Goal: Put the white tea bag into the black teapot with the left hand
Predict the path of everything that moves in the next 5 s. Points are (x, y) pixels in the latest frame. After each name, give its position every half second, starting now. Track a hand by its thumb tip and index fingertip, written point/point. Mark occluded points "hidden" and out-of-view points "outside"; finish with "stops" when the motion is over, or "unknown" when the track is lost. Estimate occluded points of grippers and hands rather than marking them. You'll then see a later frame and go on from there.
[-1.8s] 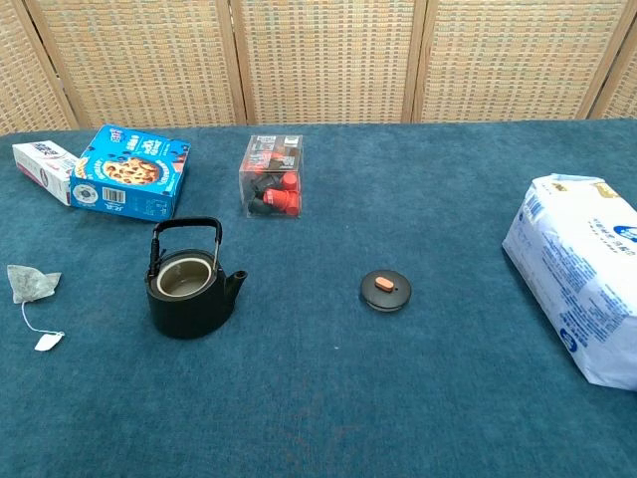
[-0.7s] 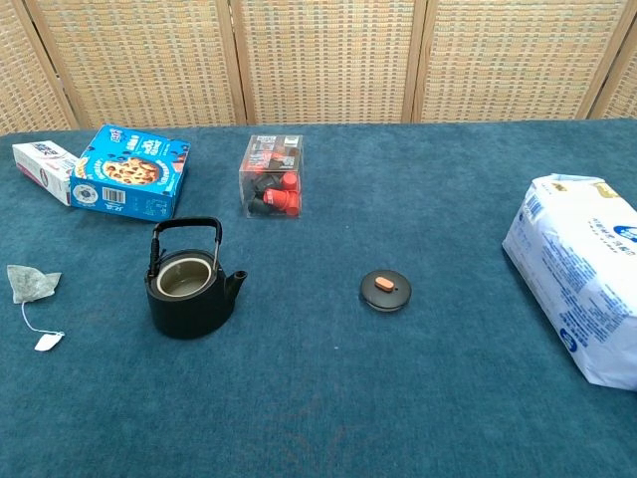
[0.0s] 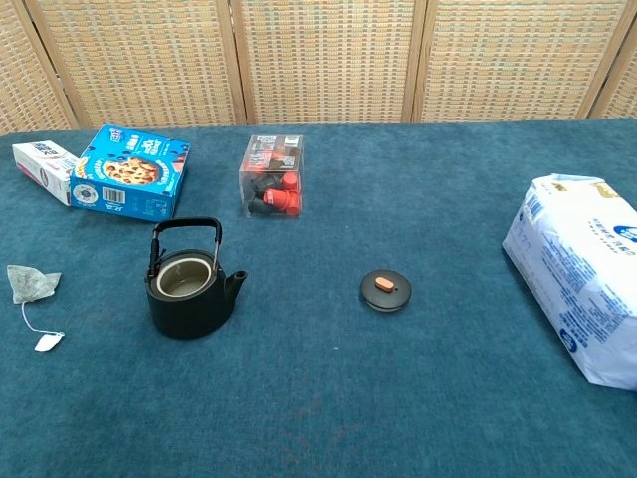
left robot hand: outside outside (9, 340)/(35, 309) (25, 354)/(47, 325) (36, 355)/(55, 328) (44, 357)/(60, 332) (49, 357)/(59, 337) (53, 352)/(57, 340) (57, 348)/(54, 343) (56, 345)/(49, 342) (54, 304)/(42, 299)

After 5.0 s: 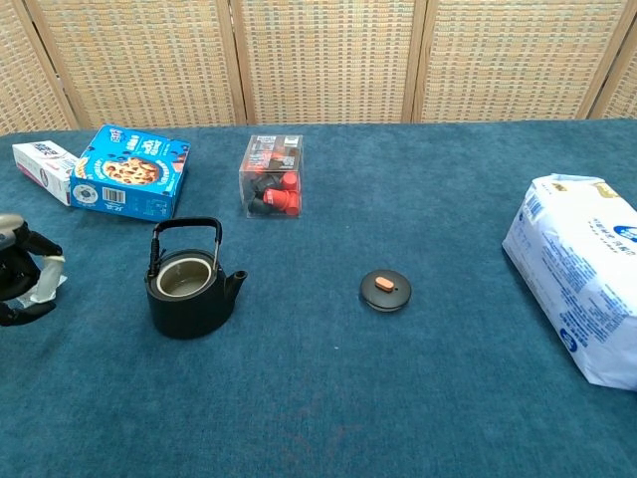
white tea bag: (39, 289) (84, 290) (126, 275) (157, 260) (170, 267) (176, 275) (175, 275) (174, 275) (182, 281) stops
left robot hand: (54, 304)/(42, 299) (49, 233)/(33, 227) (84, 188)/(71, 183) (136, 179)/(124, 173) (143, 202)/(132, 196) (126, 242)/(115, 235) (102, 280)/(90, 275) (99, 285)/(88, 280) (101, 288)/(128, 252) (95, 278)/(145, 200) (102, 247)/(178, 210)

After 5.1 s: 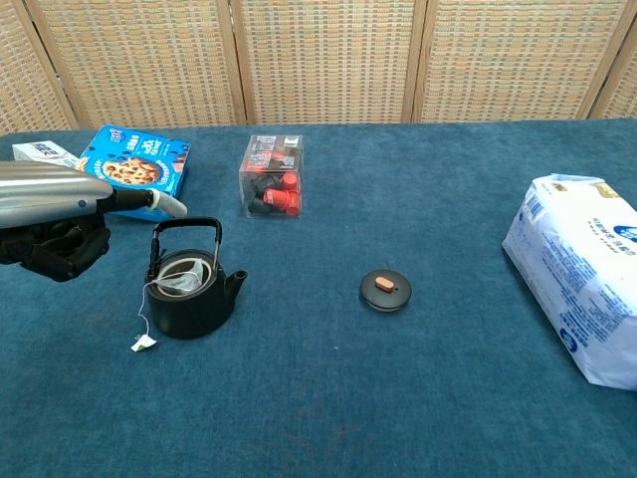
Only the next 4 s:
left robot hand: (104, 241)/(185, 212) (126, 279)/(204, 262) (125, 294)/(199, 280) (133, 295)/(202, 283) (123, 280)/(196, 265) (59, 231)/(137, 196) (0, 189)/(9, 140) outside outside

